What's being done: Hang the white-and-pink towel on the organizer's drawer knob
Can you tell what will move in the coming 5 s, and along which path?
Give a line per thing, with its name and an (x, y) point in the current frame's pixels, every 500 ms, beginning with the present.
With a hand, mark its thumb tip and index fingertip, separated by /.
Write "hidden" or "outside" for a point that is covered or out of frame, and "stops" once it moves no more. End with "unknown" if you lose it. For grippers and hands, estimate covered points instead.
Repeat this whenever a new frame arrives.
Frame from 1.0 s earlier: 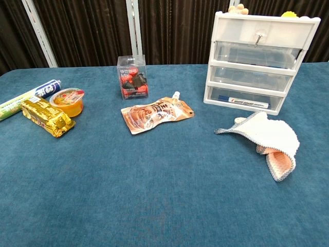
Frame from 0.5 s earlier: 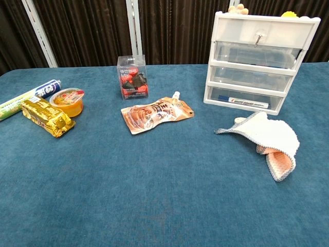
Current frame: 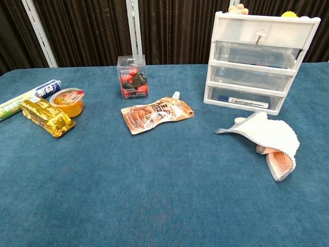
white-and-pink towel: (269, 140) (269, 140) (269, 140) (269, 141) (268, 144) (261, 122) (291, 67) (299, 54) (301, 54) (300, 59) (301, 66)
white-and-black robot hand: outside outside (281, 150)/(263, 102) (277, 155)/(261, 112) (269, 160)/(263, 124) (251, 123)/(260, 100) (279, 67)/(295, 43) (289, 54)/(307, 30) (292, 54)/(310, 30) (291, 59)/(308, 34) (291, 66)/(307, 42)

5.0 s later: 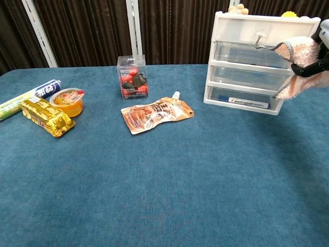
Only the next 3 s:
white-and-pink towel: (301, 66) (302, 67) (301, 62) (299, 65) (300, 76) (281, 102) (271, 107)
white-and-black robot hand: (291, 66)/(307, 42) (293, 67)/(309, 43) (292, 62)/(309, 37) (290, 65)/(306, 41) (290, 77)/(305, 52) (279, 95)/(285, 61) (312, 108)/(314, 44)

